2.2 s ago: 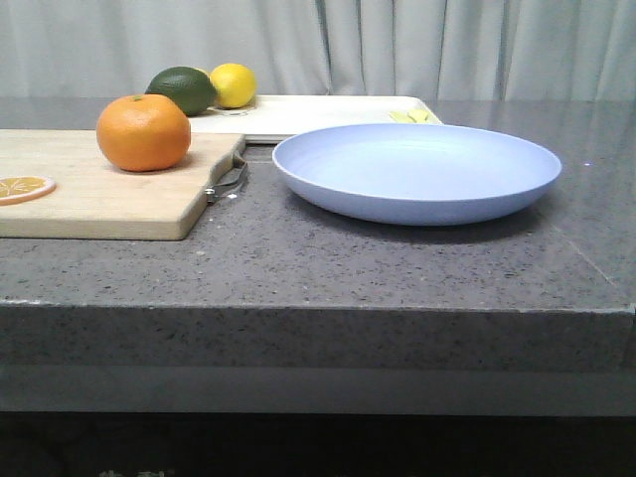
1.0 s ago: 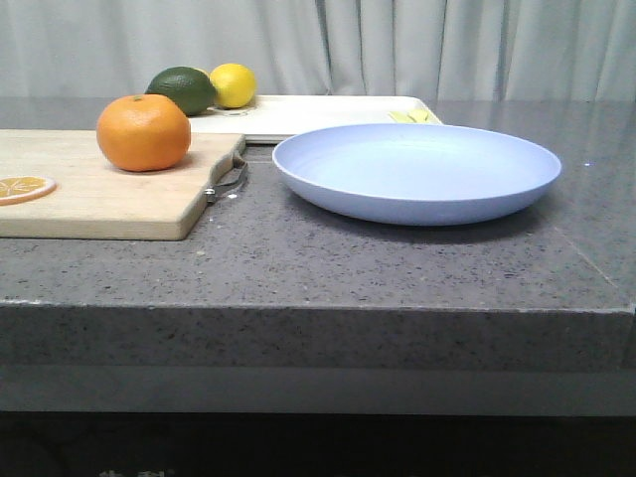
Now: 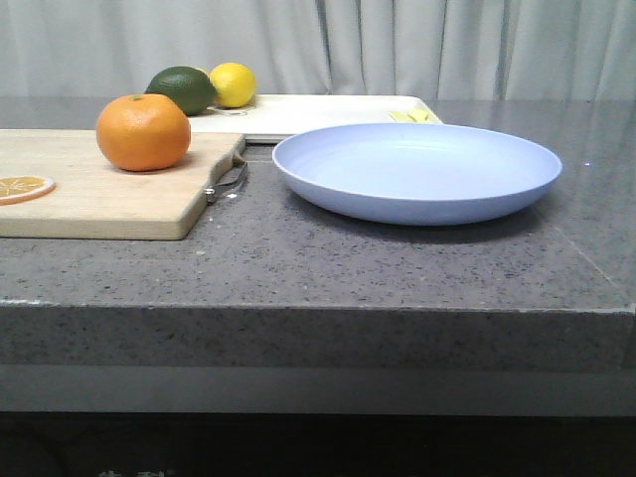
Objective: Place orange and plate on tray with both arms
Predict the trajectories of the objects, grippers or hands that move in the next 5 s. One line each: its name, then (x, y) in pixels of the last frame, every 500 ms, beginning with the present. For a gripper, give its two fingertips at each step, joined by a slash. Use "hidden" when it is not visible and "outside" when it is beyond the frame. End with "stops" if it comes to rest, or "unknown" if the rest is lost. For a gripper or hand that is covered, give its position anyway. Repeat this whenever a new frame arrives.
orange: (143, 133) (143, 133) (143, 133) (143, 133) (143, 133) (143, 133) (144, 119) (217, 74) (351, 80) (385, 148) (387, 147)
robot's left gripper: outside outside outside outside (163, 141)/(235, 138) (208, 202)/(273, 204) (206, 224)/(265, 227) (268, 132)/(324, 132) (446, 178)/(514, 185) (449, 221)/(530, 235) (444, 152)/(527, 162)

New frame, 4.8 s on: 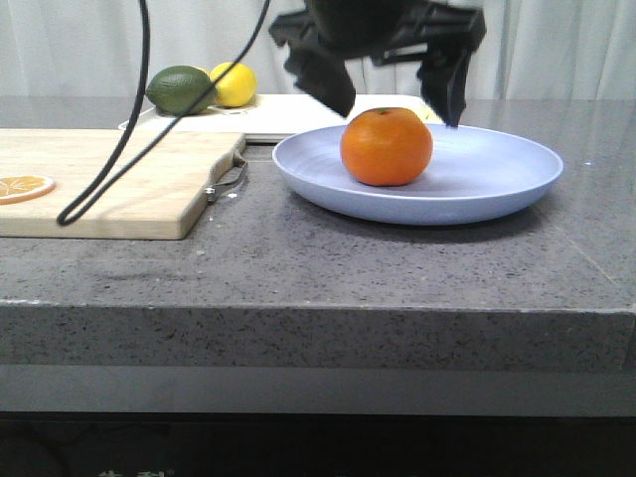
orange: (387, 147) (387, 147) (387, 147) (387, 147) (387, 147) (387, 147) (387, 147) (387, 147) (381, 144) (336, 113) (246, 36)
light blue plate: (417, 173) (417, 173) (417, 173) (417, 173) (417, 173) (417, 173) (417, 173) (417, 173) (413, 168) (382, 129) (316, 54)
robot's left gripper: (450, 189)/(539, 200) (452, 161)/(470, 164) (431, 146)/(431, 146) (211, 112)/(211, 112) outside outside stops
robot's right gripper: outside outside outside outside outside outside outside (519, 123)/(585, 136) (515, 155)/(536, 159) (492, 87)/(497, 88) (409, 41)/(413, 44)

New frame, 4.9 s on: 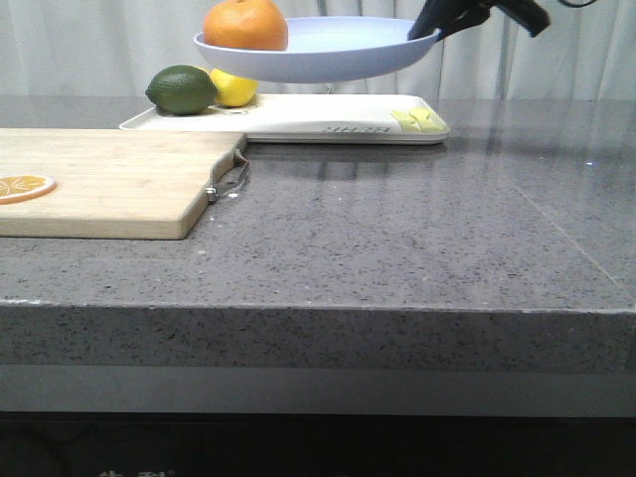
orange: (245, 30) (250, 64) (253, 89) (248, 95) stops
light blue plate: (317, 49) (310, 81) (305, 102) (299, 107) stops
robot's right gripper: (417, 39)/(422, 42) (385, 75)/(388, 78) (393, 101)/(397, 104) (361, 92)/(385, 108) outside outside outside outside stops

